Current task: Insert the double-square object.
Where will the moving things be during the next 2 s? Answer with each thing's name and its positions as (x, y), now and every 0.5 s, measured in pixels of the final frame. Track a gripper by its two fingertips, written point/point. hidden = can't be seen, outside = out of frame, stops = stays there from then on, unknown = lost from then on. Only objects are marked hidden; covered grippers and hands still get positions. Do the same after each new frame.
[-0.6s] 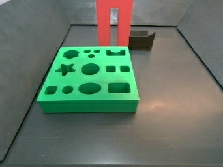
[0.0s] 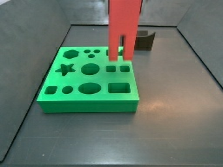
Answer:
red double-square peg: (123, 24) (119, 37) (119, 42) (118, 47) (119, 56)
robot gripper: (108, 14)/(141, 14) (104, 28)/(137, 27) (103, 33)/(136, 32) (103, 38)/(134, 38) (104, 48)/(134, 47)

